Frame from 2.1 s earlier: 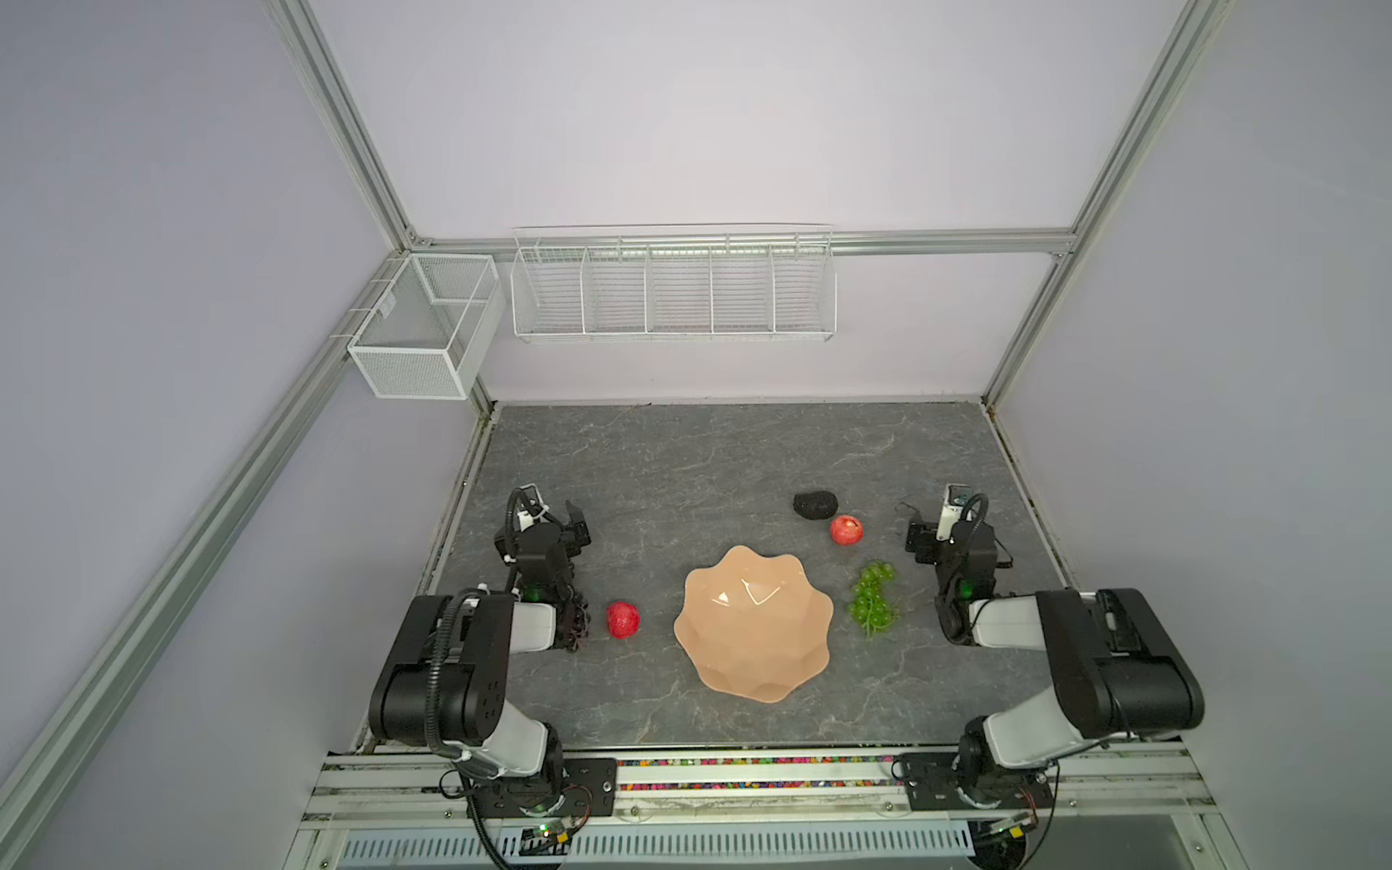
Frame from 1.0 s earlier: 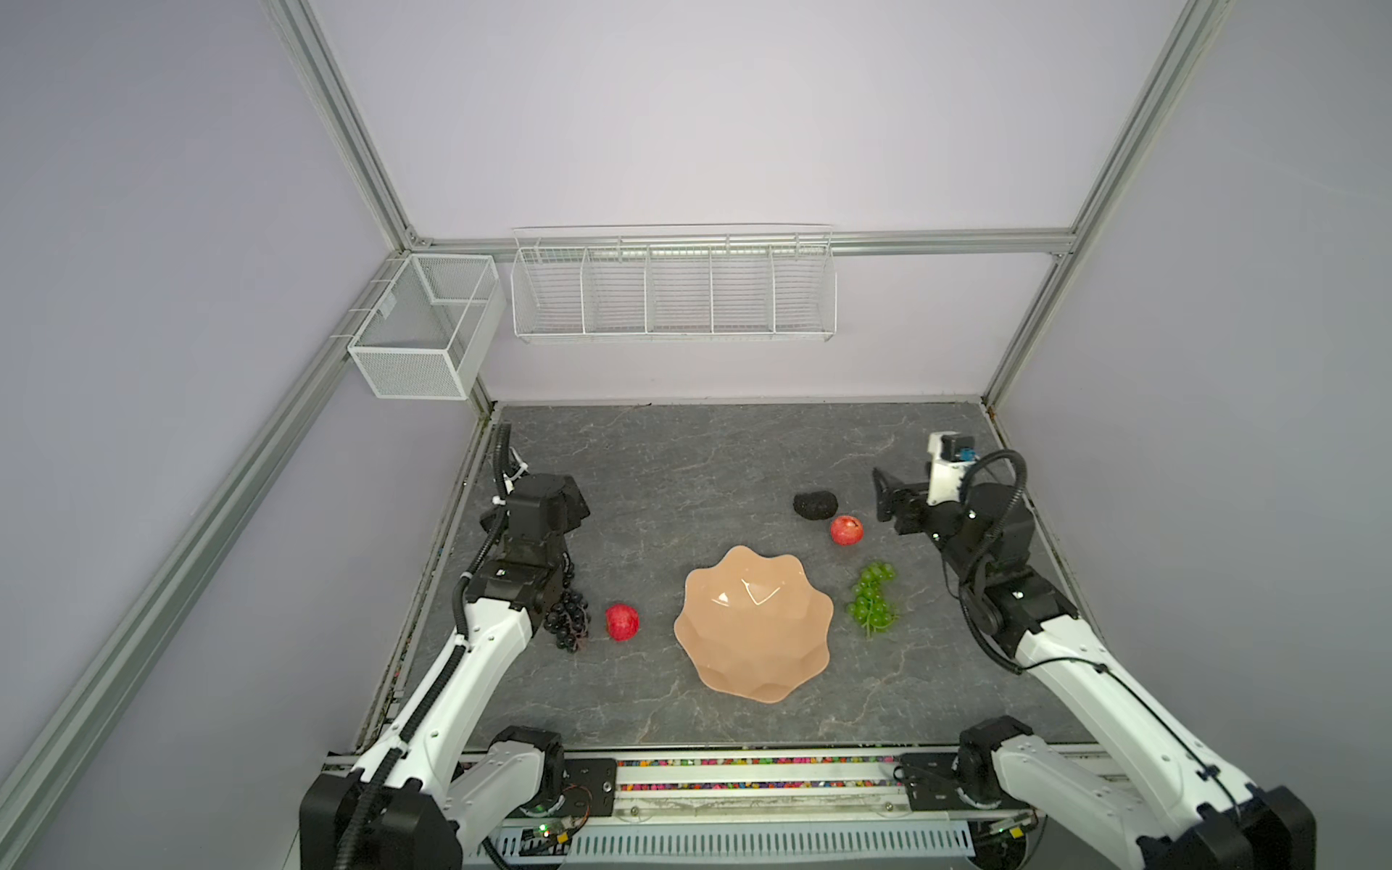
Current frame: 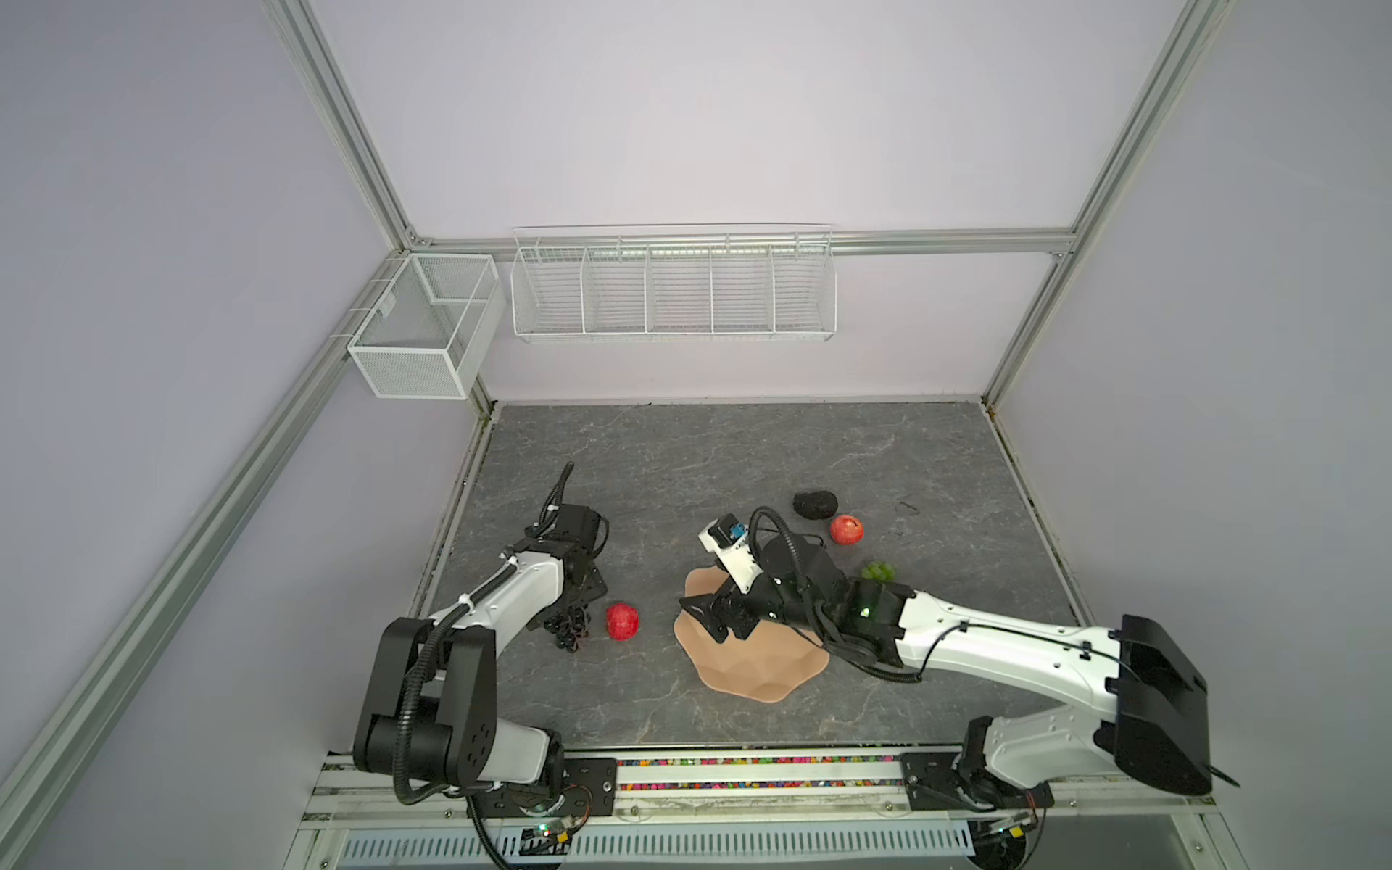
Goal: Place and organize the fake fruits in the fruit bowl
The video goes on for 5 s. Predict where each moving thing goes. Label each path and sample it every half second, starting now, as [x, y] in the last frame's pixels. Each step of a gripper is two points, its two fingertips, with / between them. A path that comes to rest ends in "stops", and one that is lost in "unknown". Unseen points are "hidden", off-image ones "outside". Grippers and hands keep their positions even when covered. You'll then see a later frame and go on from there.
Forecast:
dark purple grape bunch: [568, 620] [615, 600] [662, 581] [708, 575] [741, 614] [746, 617] [751, 620] stops
robot's left gripper: [536, 614]/[583, 591] [556, 606]/[572, 598] [575, 564]/[588, 559] [725, 560]/[739, 561] [751, 596]/[768, 601] [747, 603]/[776, 613] [735, 599]/[776, 615] [745, 571]/[794, 594] [745, 586]/[789, 627] [751, 581]/[794, 623] [745, 568]/[790, 610]
robot's right gripper: [681, 603]/[715, 565] [685, 600]/[720, 562] [700, 586]/[737, 552] [784, 585]/[828, 567] [823, 604]/[868, 591] [824, 607]/[870, 593] [825, 607]/[872, 594] [856, 597]/[907, 602] [844, 593]/[897, 601] [846, 591]/[883, 597] [865, 580]/[886, 582]

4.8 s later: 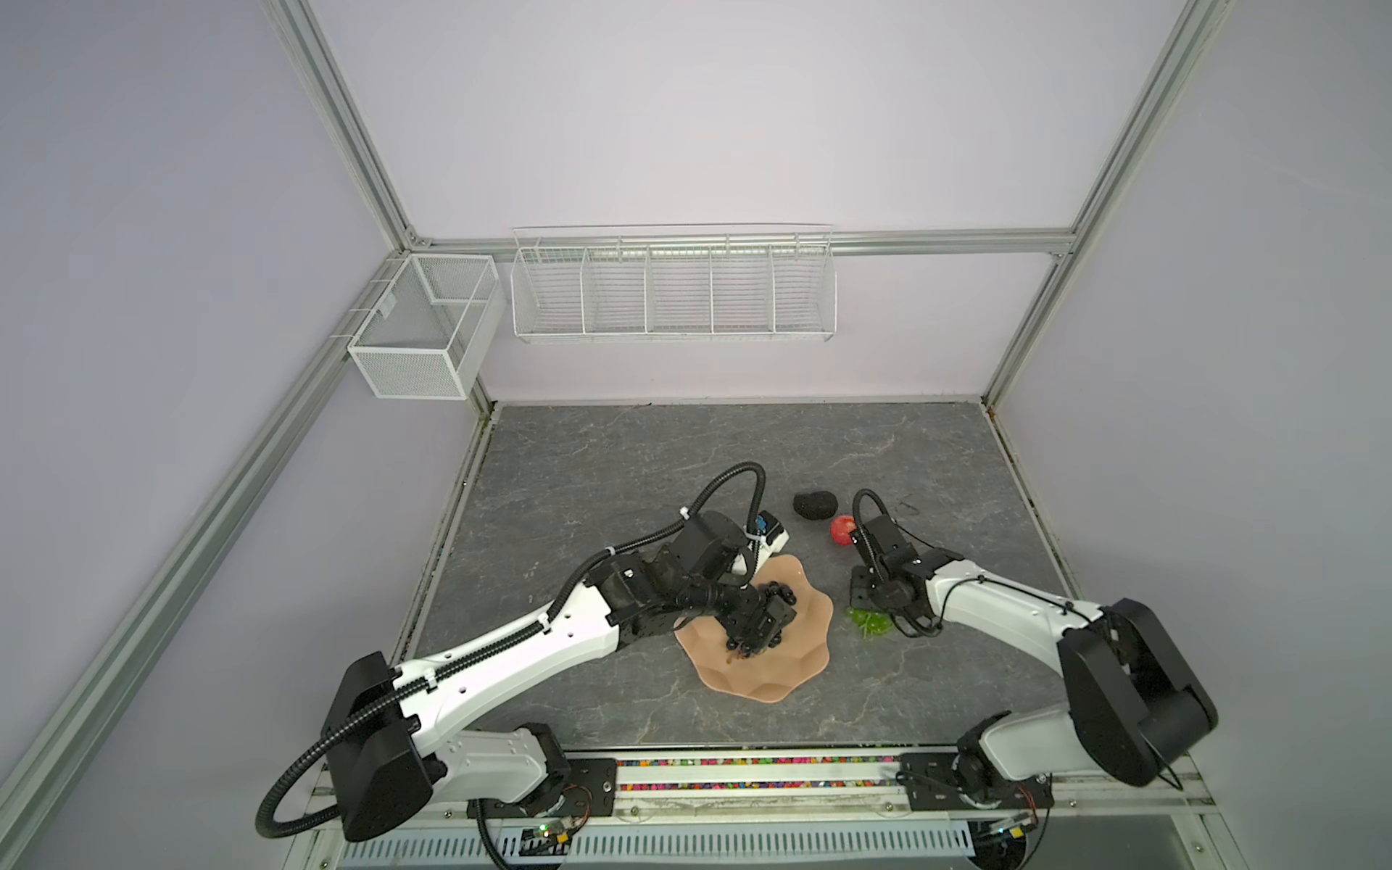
green grape bunch: [872, 602] [810, 598] [748, 594] [713, 594] [717, 600] stops
robot's left gripper: [748, 573]/[792, 616] [720, 561]/[773, 594] [638, 579]/[701, 587] [612, 588]/[676, 592] [609, 590]/[673, 593] [585, 597]/[651, 592] [590, 632]/[647, 621] [604, 630]/[653, 620] [609, 626]/[647, 619] [616, 620]/[643, 616] [683, 614]/[710, 618]
robot's right gripper: [859, 592]/[881, 595] [849, 556]/[870, 555] [731, 556]/[750, 552] [698, 583]/[716, 580] [698, 597]/[722, 593] [702, 592]/[738, 584] [703, 598]/[756, 575] [701, 626]/[746, 597] [705, 623]/[750, 595] [740, 634]/[785, 608] [787, 638]/[833, 618]

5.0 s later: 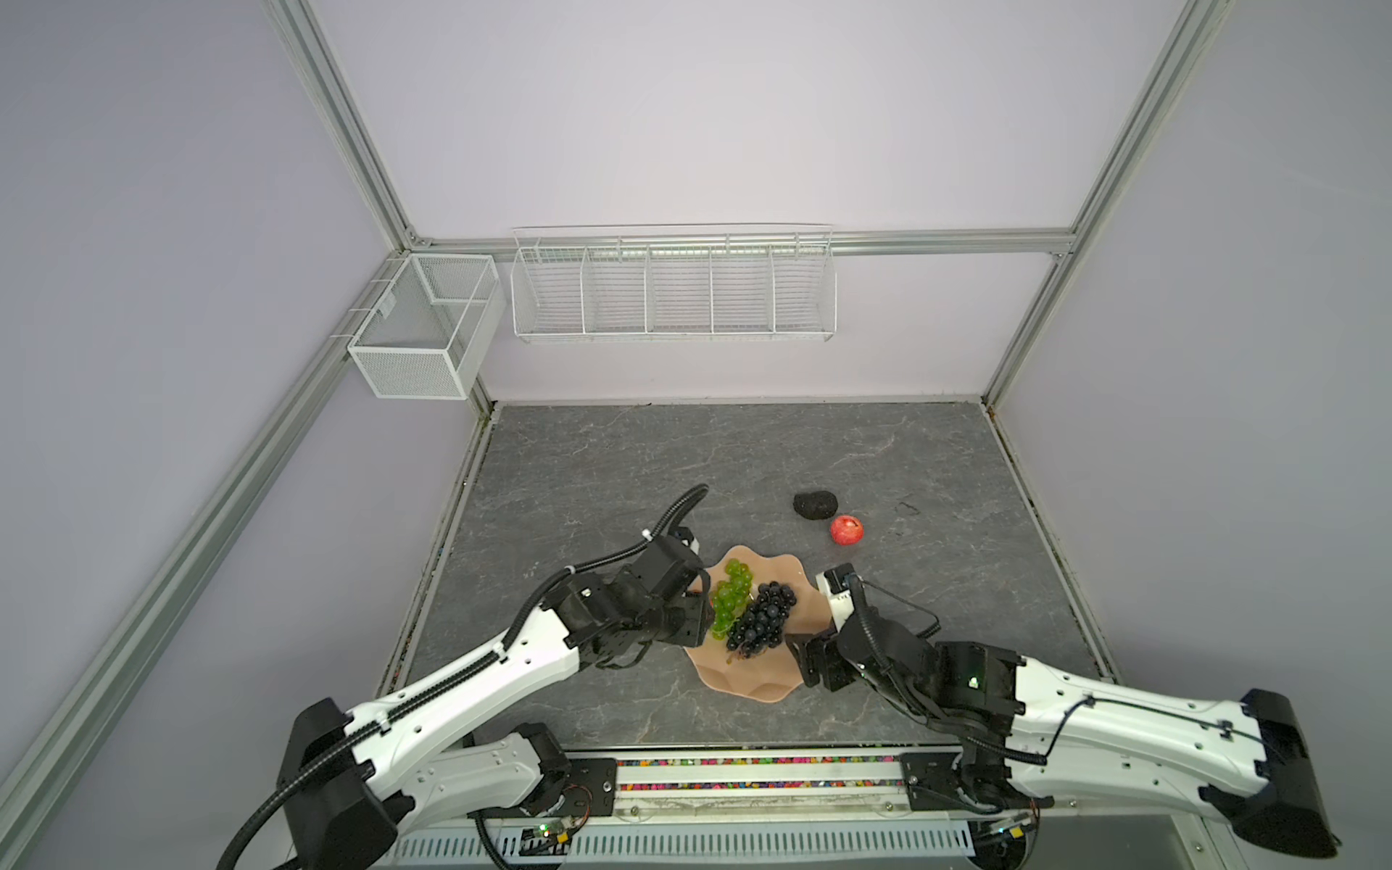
red-yellow apple: [846, 529] [846, 529] [846, 529] [846, 529] [846, 529] hidden hidden hidden [850, 568] [815, 621] [779, 651]
robot's left gripper: [683, 614]/[710, 618] [705, 639]/[733, 648] [701, 641]/[738, 656] [705, 629]/[748, 646] [732, 584]/[780, 608] [759, 554]/[810, 586] [760, 537]/[813, 569] [755, 538]/[808, 569] [723, 571]/[776, 599] [694, 594]/[750, 611] [668, 606]/[727, 616]
robot's right gripper: [787, 638]/[833, 618] [788, 638]/[834, 619] [789, 636]/[836, 618] [804, 624]/[852, 611] [841, 571]/[890, 575] [822, 532]/[869, 534] [824, 528]/[861, 530] [838, 535]/[867, 536] [840, 557]/[870, 554] [798, 626]/[824, 611] [760, 662]/[787, 643]

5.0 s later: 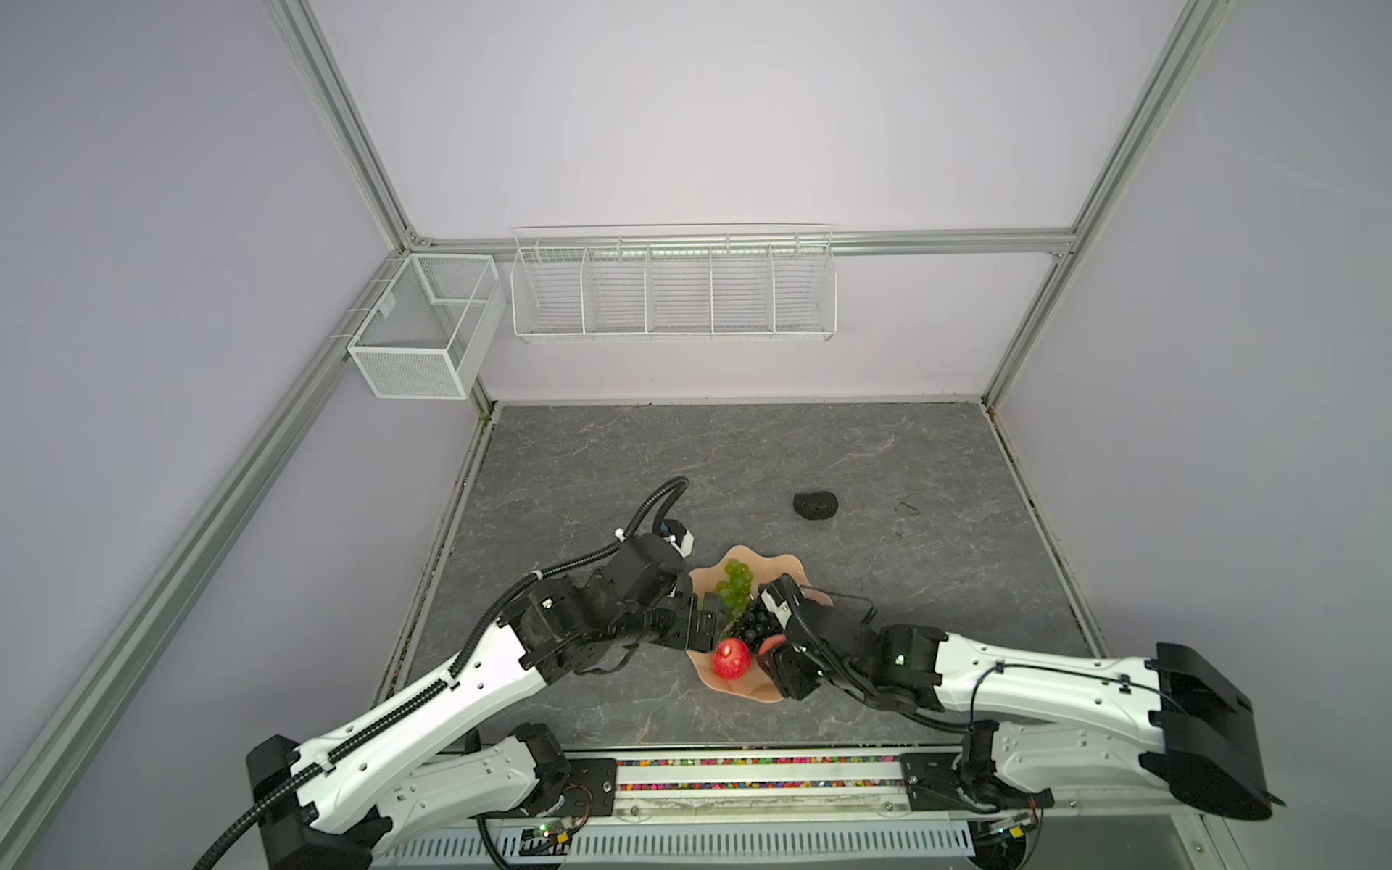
dark avocado: [813, 505] [813, 505] [813, 505] [813, 505] [813, 505] [813, 505] [811, 505] [807, 513] [822, 498] [818, 586] [805, 628]
robot's left gripper: [668, 606]/[726, 616] [665, 604]/[724, 614] [664, 606]/[723, 616] [700, 568]/[758, 583] [709, 536]/[765, 549] [713, 536]/[768, 548] [709, 536]/[764, 548] [709, 541]/[764, 553] [709, 547]/[763, 560] [686, 583]/[739, 594] [680, 590]/[733, 601]
robot's right gripper: [759, 661]/[787, 643] [755, 665]/[785, 645] [749, 657]/[788, 633] [797, 538]/[841, 530] [816, 492]/[851, 488] [792, 481]/[824, 476] [782, 507]/[814, 502] [787, 523]/[813, 517] [805, 507]/[829, 501] [803, 600]/[829, 590] [782, 641]/[812, 630]

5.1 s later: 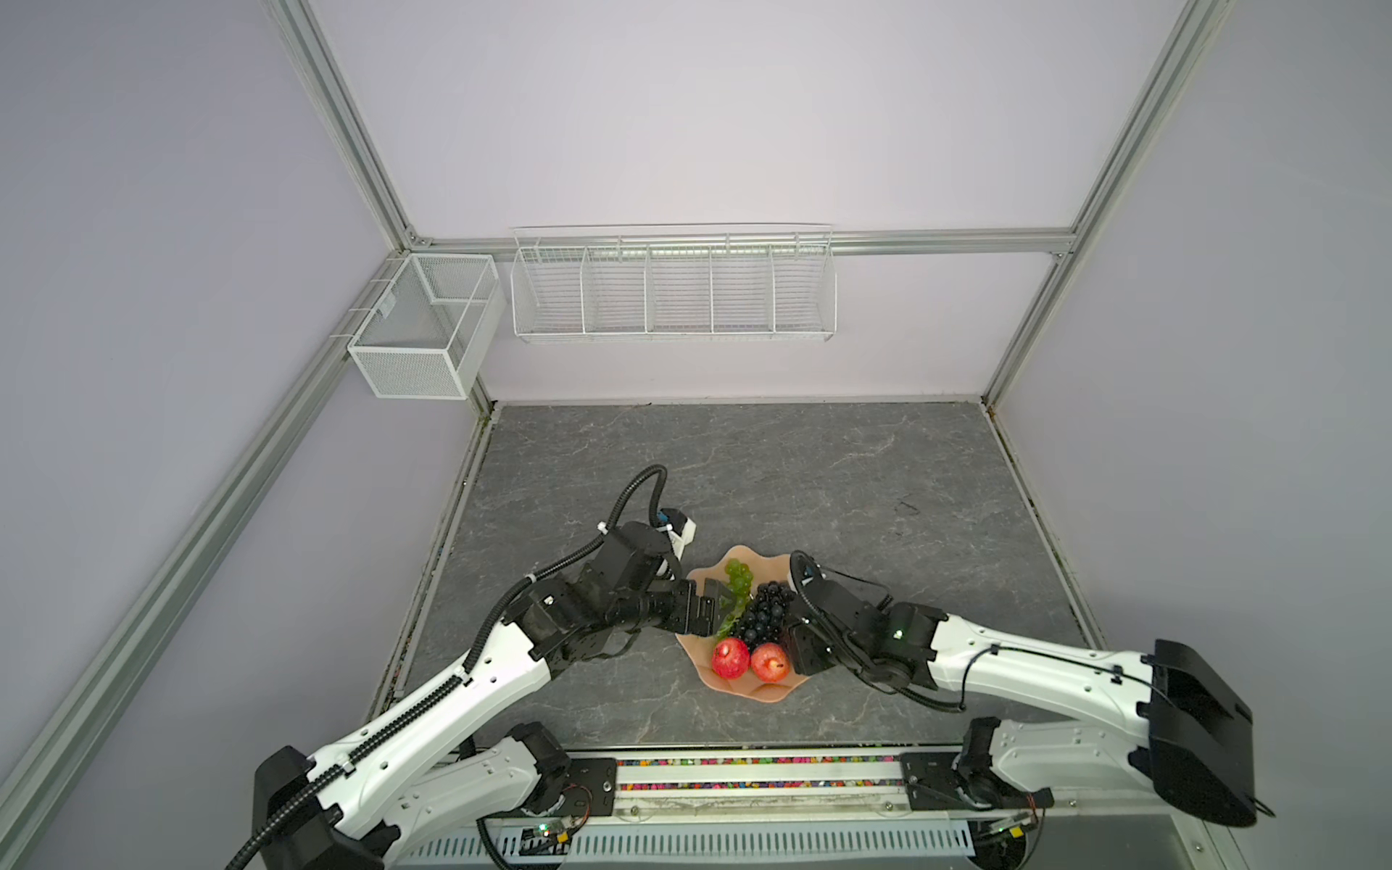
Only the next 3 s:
robot's left gripper: [680, 590]/[733, 601] [680, 591]/[733, 602] [657, 549]/[715, 556] [521, 553]/[578, 532] [505, 536]/[561, 517] [514, 525]/[568, 508] [513, 523]/[568, 507]
robot's right gripper: [783, 641]/[813, 630] [785, 632]/[825, 620] [841, 561]/[892, 560] [926, 547]/[976, 559] [914, 526]/[962, 531] [903, 519]/[949, 520] [903, 516]/[949, 516]

